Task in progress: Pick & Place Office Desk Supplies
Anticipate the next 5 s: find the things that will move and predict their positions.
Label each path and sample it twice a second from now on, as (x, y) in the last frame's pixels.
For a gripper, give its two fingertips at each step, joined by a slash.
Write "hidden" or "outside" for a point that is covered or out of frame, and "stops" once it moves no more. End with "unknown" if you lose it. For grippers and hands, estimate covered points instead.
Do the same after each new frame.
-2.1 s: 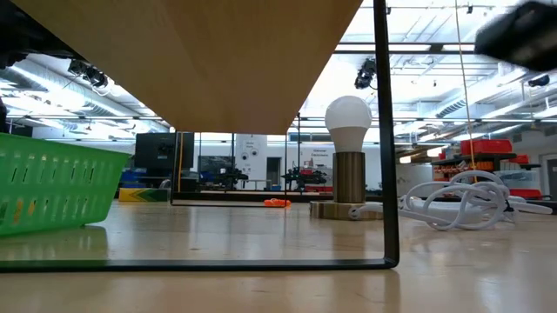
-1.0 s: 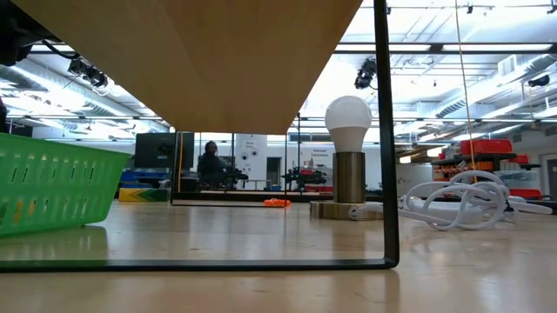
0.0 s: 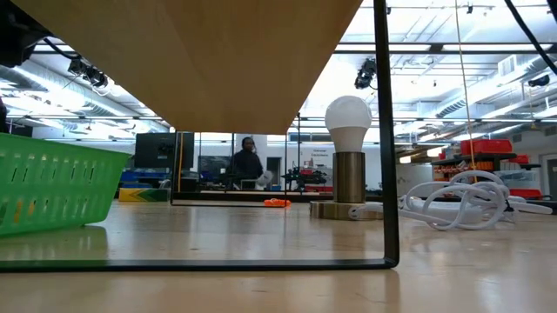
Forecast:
orange-handled scissors: hidden hidden hidden hidden (55, 68) (4, 101) (4, 158) (11, 189) (16, 195) stops
robot's left gripper: outside outside outside (136, 20)/(133, 19) (73, 62)/(70, 61) (1, 138)/outside (5, 152)/outside (90, 102)/(30, 87) (127, 25)/(82, 4) (130, 23)/(87, 3) (134, 21)/(96, 4)
robot's right gripper: outside outside outside outside/(212, 0) outside outside outside outside/(515, 64) outside outside outside

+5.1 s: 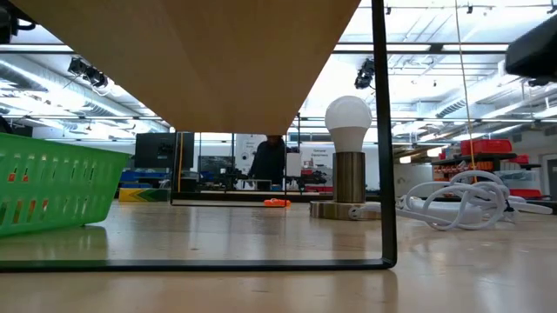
robot's left gripper: (135, 20)/(97, 3) (137, 17)/outside outside outside outside outside outside outside (157, 8)/(154, 5) (66, 57)/(61, 54) outside

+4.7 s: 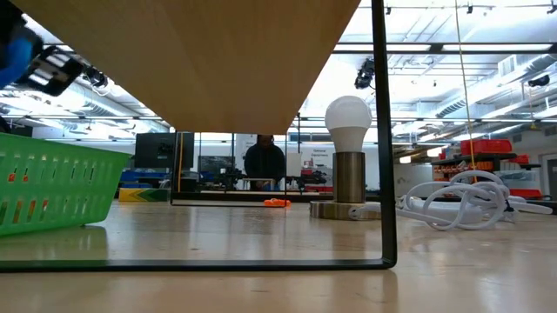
robot's left gripper: (22, 85)/(16, 82) outside outside outside outside outside outside outside outside outside outside
robot's right gripper: outside outside outside outside outside outside outside (369, 58)/(369, 65) (380, 145)/(380, 147) (366, 192)/(368, 189) (368, 210)/(369, 206)

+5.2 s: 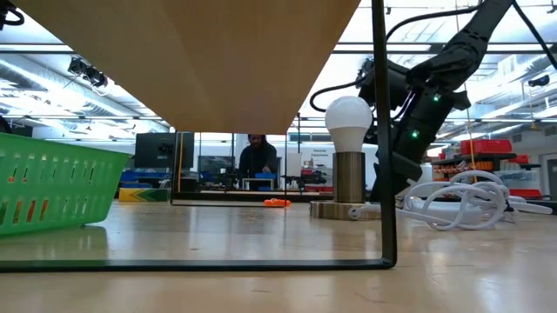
blue-handled scissors: hidden (370, 199) (371, 156) (353, 66) hidden hidden hidden hidden hidden hidden hidden
robot's left gripper: outside outside outside outside outside (264, 10)/outside (265, 25)/(267, 5) (272, 23)/(276, 4) (289, 34)/(292, 25) (291, 34)/(292, 31) (282, 25)/(283, 23)
robot's right gripper: (369, 211)/(370, 207) (374, 205)/(374, 204) (370, 147)/(370, 147) (347, 42)/(347, 42) outside (283, 2)/(283, 2) (280, 2)/(280, 2) outside outside (275, 3)/(277, 5) outside

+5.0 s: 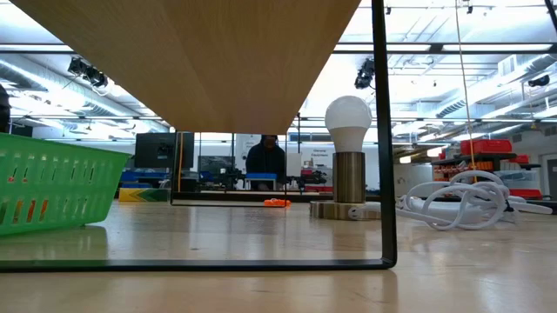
robot's left gripper: (282, 25)/(283, 23) (210, 32)/(209, 30) (69, 46)/(63, 43) outside outside (63, 57)/outside outside outside (214, 20)/(205, 10) (171, 47)/(166, 37) (167, 54)/(162, 44)
robot's right gripper: outside outside outside outside outside (319, 5)/(321, 14) outside (389, 51)/(381, 62) (389, 109)/(383, 115) (378, 146)/(374, 151) (354, 189)/(350, 187)

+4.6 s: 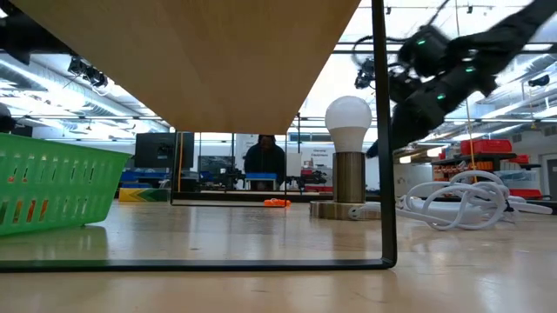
purple-handled scissors: hidden hidden hidden (332, 198) hidden hidden hidden hidden (326, 67) hidden hidden
robot's left gripper: (168, 51)/(163, 42) (167, 54)/(162, 44) (167, 54)/(162, 44) (167, 57)/(162, 47) (167, 60)/(161, 50) (167, 60)/(162, 49) (167, 60)/(162, 49) (166, 58)/(159, 46) (163, 39)/(151, 23) (164, 3)/outside outside
robot's right gripper: (370, 152)/(366, 156) (353, 194)/(349, 192) (354, 207)/(348, 204) (346, 203)/(340, 199) (342, 210)/(334, 205) (339, 208)/(338, 208) (350, 208)/(350, 208) (349, 163)/(349, 163) (331, 81)/(331, 81) outside outside

